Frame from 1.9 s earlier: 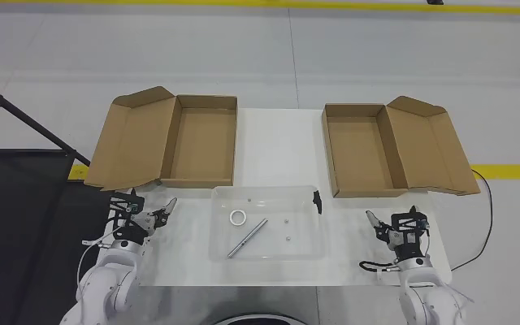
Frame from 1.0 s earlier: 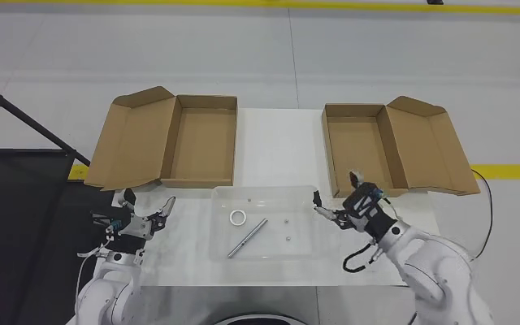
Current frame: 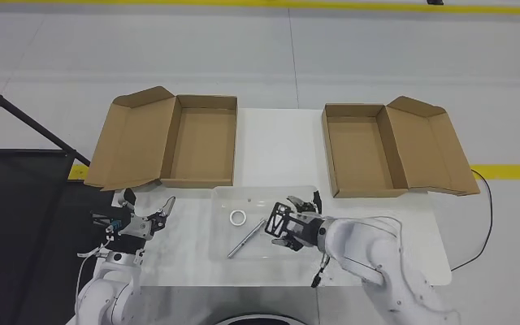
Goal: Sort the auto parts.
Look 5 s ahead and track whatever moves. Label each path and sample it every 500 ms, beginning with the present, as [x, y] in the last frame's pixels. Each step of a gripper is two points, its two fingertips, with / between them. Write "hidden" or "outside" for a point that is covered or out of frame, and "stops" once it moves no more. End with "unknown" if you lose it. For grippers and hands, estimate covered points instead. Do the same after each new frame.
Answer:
small silver screw: hidden hidden [286, 221] [285, 216] [285, 192] [304, 174] [349, 133] [349, 138] hidden hidden [349, 159]
robot's right gripper: [272, 244]/[293, 195] [279, 227]/[287, 210] [282, 226]/[289, 212] [283, 217]/[283, 216] [291, 187]/[291, 186] [295, 179]/[295, 179] [352, 132]/[352, 131] [346, 128]/[347, 128] [353, 144]/[353, 143] [350, 155]/[353, 154] [346, 154]/[366, 148]

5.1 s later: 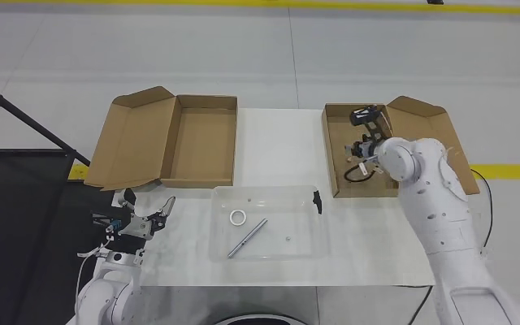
small silver screw: [288, 238] [288, 238] [288, 238] [288, 238] [288, 238] [288, 238] [295, 218] [305, 189] [323, 160] [348, 152] [360, 166]
robot's right gripper: [343, 147]/[366, 140] [306, 185]/[337, 147] [293, 207]/[318, 160] [282, 240]/[290, 196] [288, 245]/[291, 224] [287, 246]/[288, 229] [286, 240]/[287, 235] [281, 198]/[281, 198] [325, 158]/[325, 157] [347, 146]/[348, 146] [358, 165]/[358, 165]

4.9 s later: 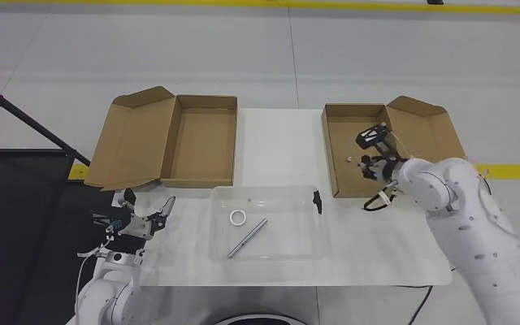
small silver screw: [359, 165] [361, 167] hidden hidden hidden [370, 164] stops
robot's left gripper: [123, 190]/[177, 199] [123, 190]/[177, 199] [123, 190]/[177, 199] [123, 190]/[177, 199] [123, 188]/[176, 197] [158, 159]/[207, 197] [201, 157]/[234, 211] [230, 182]/[249, 241] [258, 187]/[267, 244] [253, 197]/[264, 251] [248, 197]/[268, 244]
robot's right gripper: [360, 163]/[360, 162] [360, 166]/[361, 166] [368, 165]/[369, 165] [365, 163]/[377, 159] [345, 152]/[383, 137] [334, 181]/[370, 136] [342, 194]/[381, 147] stops

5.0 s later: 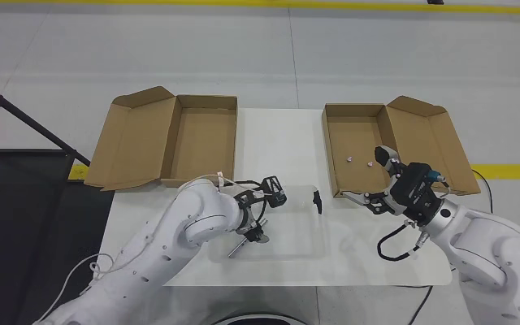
silver metal rod: [248, 238] [248, 238] [248, 238] [248, 238] [248, 238] [249, 239] [252, 231] [258, 219] [264, 194] [271, 161] [251, 136]
robot's left gripper: [248, 197]/[268, 244] [249, 201]/[270, 244] [255, 217]/[269, 238] [252, 223]/[265, 240] [248, 226]/[262, 242] [254, 232]/[256, 235] [258, 223]/[260, 225] [255, 220]/[257, 222] [275, 178]/[276, 179] [277, 132]/[278, 132] [262, 128]/[263, 128]

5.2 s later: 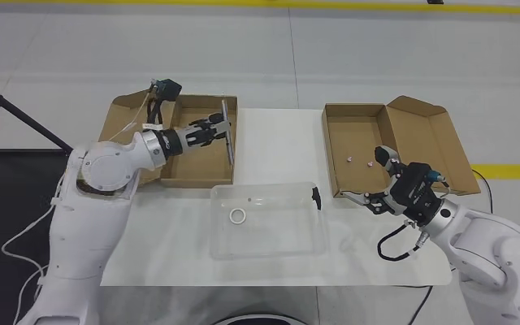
silver metal rod: [227, 132] [218, 132] [193, 134] [202, 142] [211, 151] [216, 156] stops
robot's left gripper: [229, 122]/[231, 123] [218, 122]/[219, 122] [192, 126]/[194, 126] [202, 146]/[209, 145] [190, 139]/[222, 133] [212, 145]/[239, 152] [229, 173]/[256, 203] [238, 183]/[261, 223] [242, 190]/[254, 225] [235, 195]/[244, 221] [238, 197]/[246, 219]
robot's right gripper: [340, 194]/[379, 146] [340, 194]/[379, 146] [340, 195]/[379, 146] [340, 194]/[379, 146] [336, 196]/[375, 145] [326, 193]/[363, 143] [339, 189]/[378, 144] stops

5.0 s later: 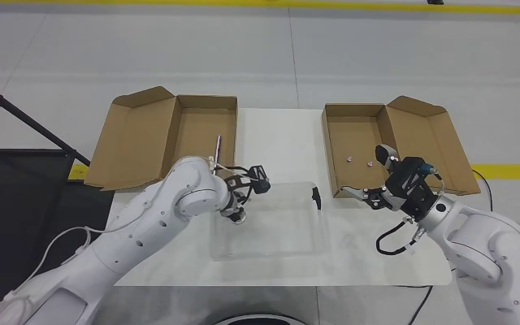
white ring: [237, 216] [238, 216] [239, 217] [240, 218] [241, 219] [238, 204] [228, 167] [207, 148] [187, 153] [195, 154] [197, 154]
robot's left gripper: [238, 197]/[246, 219] [234, 199]/[241, 219] [238, 201]/[245, 222] [232, 202]/[240, 223] [237, 208]/[243, 223] [251, 202]/[251, 202] [235, 144]/[235, 144] [204, 137]/[205, 137] [183, 153]/[184, 153] [187, 149]/[198, 151] [186, 135]/[205, 140]
robot's right gripper: [340, 190]/[379, 145] [340, 190]/[379, 145] [340, 190]/[379, 145] [340, 190]/[379, 145] [340, 190]/[379, 145] [340, 190]/[379, 145] [340, 190]/[379, 145] [340, 190]/[379, 145] [340, 190]/[379, 145] [340, 190]/[379, 145] [345, 180]/[388, 140]

